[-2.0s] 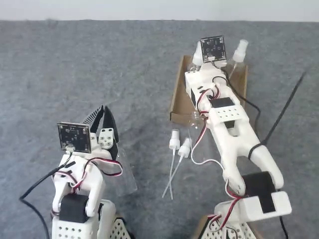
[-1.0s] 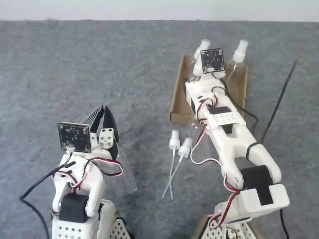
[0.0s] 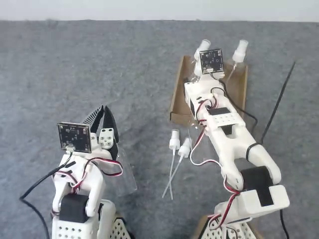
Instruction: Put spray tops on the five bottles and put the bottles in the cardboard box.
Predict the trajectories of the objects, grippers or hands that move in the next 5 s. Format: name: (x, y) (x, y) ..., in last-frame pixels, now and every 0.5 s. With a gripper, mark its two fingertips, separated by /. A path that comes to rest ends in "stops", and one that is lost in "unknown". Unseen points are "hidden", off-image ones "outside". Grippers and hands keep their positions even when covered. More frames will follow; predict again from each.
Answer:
clear plastic bottle: (200, 140) (200, 140) (200, 140) (200, 140) (200, 140) hidden hidden hidden hidden (189, 141) hidden
white spray top with tube: (173, 156) (173, 156) (173, 156) (173, 156) (173, 156) (173, 156) (173, 156) (173, 156) (173, 156) (166, 155) (164, 155)
white spray top with tube: (179, 161) (179, 161) (179, 161) (179, 161) (179, 161) (179, 161) (179, 161) (179, 161) (179, 161) (173, 159) (172, 159)
right gripper: (186, 79)/(208, 77) (185, 80)/(208, 77) (184, 80)/(208, 77) (186, 82)/(210, 79) (185, 81)/(210, 78) (182, 99)/(207, 93) (178, 130)/(201, 120) (178, 139)/(203, 129) (180, 140)/(204, 130) (179, 140)/(199, 132) (202, 140)/(220, 132)

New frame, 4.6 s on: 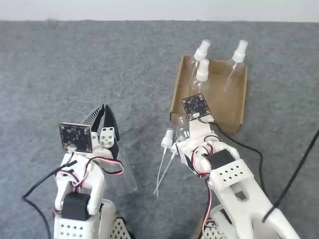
clear plastic bottle: (189, 141) hidden hidden hidden (296, 163) (296, 163) (296, 163) (296, 164) (296, 164) (296, 164) (298, 156)
white spray top with tube: (164, 155) (164, 155) (163, 155) (160, 153) (157, 152) (151, 148) (145, 143) (138, 137) (134, 136) (131, 112) (116, 121)
left gripper: (103, 104)/(107, 104) (107, 103)/(111, 104) (114, 105)/(119, 106) (132, 117)/(138, 118) (150, 128)/(157, 131) (152, 129)/(159, 133) (142, 124)/(150, 126) (133, 119)/(141, 120) (130, 118)/(138, 118) (128, 91)/(136, 92) (111, 92)/(121, 92)
right gripper: (178, 140)/(197, 132) (208, 140)/(226, 132) (236, 140)/(254, 132) (257, 143)/(276, 137) (279, 146)/(298, 142) (288, 148)/(306, 145) (287, 149)/(306, 146) (287, 150)/(305, 147) (287, 150)/(305, 147) (287, 150)/(305, 147) (287, 143)/(306, 140)

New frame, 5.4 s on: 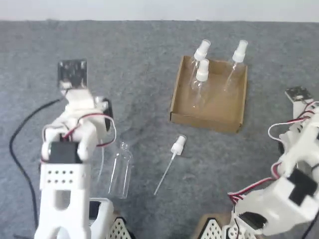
clear plastic bottle: (300, 149) hidden hidden (145, 148) (141, 149) (137, 150) (134, 151) (134, 151) (134, 151) (137, 152) (141, 152)
white spray top with tube: (102, 136) (101, 136) (100, 136) (80, 112) (83, 101) (93, 95) (98, 88) (89, 84) (100, 89) (102, 102) (105, 90)
left gripper: (95, 99)/(106, 99) (94, 100)/(105, 99) (92, 101)/(104, 100) (65, 74)/(81, 72) (66, 65)/(82, 62) (75, 62)/(90, 58) (78, 57)/(93, 53) (65, 52)/(81, 47) (80, 55)/(96, 51) (87, 70)/(102, 68) (86, 56)/(102, 53)
right gripper: (288, 136)/(306, 133) (257, 124)/(276, 118) (226, 111)/(246, 103) (156, 136)/(172, 121) (132, 146)/(148, 128) (123, 150)/(138, 130) (115, 154)/(131, 131) (115, 154)/(131, 131) (116, 154)/(131, 132) (119, 154)/(135, 133) (121, 150)/(139, 131)

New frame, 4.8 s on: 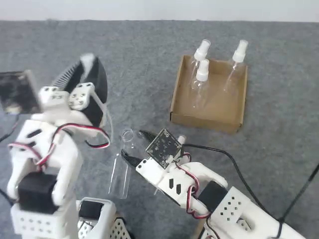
clear plastic bottle: (141, 151) (141, 152) (142, 149) (144, 146) (145, 145) (145, 145) (145, 145) (146, 136) (145, 99) (144, 97) (164, 103)
white spray top with tube: (100, 94) (113, 84) (120, 108) (127, 120) (134, 126) (134, 126) (135, 127) (137, 119) (137, 81) (136, 81) (157, 86)
left gripper: (81, 60)/(97, 57) (93, 50)/(109, 47) (103, 76)/(119, 74) (114, 85)/(130, 87) (106, 79)/(122, 81) (107, 85)/(112, 86) (124, 89)/(129, 91) (78, 85)/(88, 88) (109, 108)/(135, 118) (123, 116)/(155, 129) (124, 115)/(156, 128)
right gripper: (122, 149)/(140, 130) (121, 151)/(138, 131) (122, 146)/(140, 126) (123, 144)/(143, 124) (124, 141)/(145, 123) (124, 141)/(145, 123) (124, 142)/(145, 123) (126, 131)/(148, 115) (127, 97)/(150, 83) (126, 96)/(150, 83) (145, 100)/(170, 88)

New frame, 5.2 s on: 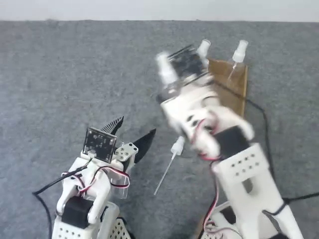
clear plastic bottle: (177, 101) (232, 85) (235, 83) (235, 86) (234, 88) (232, 91) (232, 92) (231, 94) (231, 94) (234, 96) (234, 96)
white spray top with tube: (172, 84) (234, 69) (238, 69) (238, 73) (237, 75) (235, 78) (235, 79) (234, 81) (235, 82) (238, 85) (239, 86)
left gripper: (124, 116)/(156, 128) (118, 115)/(126, 117) (115, 114)/(119, 114) stops
right gripper: (159, 96)/(184, 85) (219, 76)/(245, 75) (223, 72)/(247, 73) (225, 74)/(247, 76) (224, 77)/(245, 79) (222, 79)/(243, 81) (222, 79)/(243, 82) (221, 80)/(242, 84) (221, 80)/(244, 84) (223, 79)/(247, 83) (225, 69)/(250, 72)

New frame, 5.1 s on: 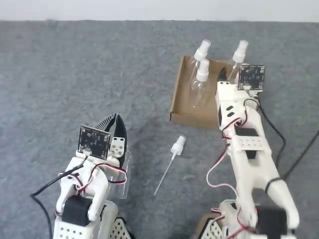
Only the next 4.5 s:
clear plastic bottle: (121, 171) (121, 171) (121, 171) (121, 171) (121, 171) (121, 171) (121, 171) (125, 173) (135, 176) (126, 172)
white spray top with tube: (172, 159) (172, 159) (172, 159) (171, 158) (169, 156) (163, 153) (157, 150) hidden hidden hidden
left gripper: (115, 114)/(119, 114) (109, 113)/(115, 113) (115, 117)/(130, 122) (145, 128)/(165, 138) (161, 134)/(174, 141) (169, 135)/(176, 140) (132, 125)/(140, 129) (94, 126)/(103, 129) (123, 158)/(131, 163) (113, 141)/(121, 145)
right gripper: (225, 67)/(251, 70) (220, 84)/(247, 83) (214, 128)/(239, 123) (225, 143)/(247, 139) (226, 144)/(248, 140) (227, 145)/(249, 141) stops

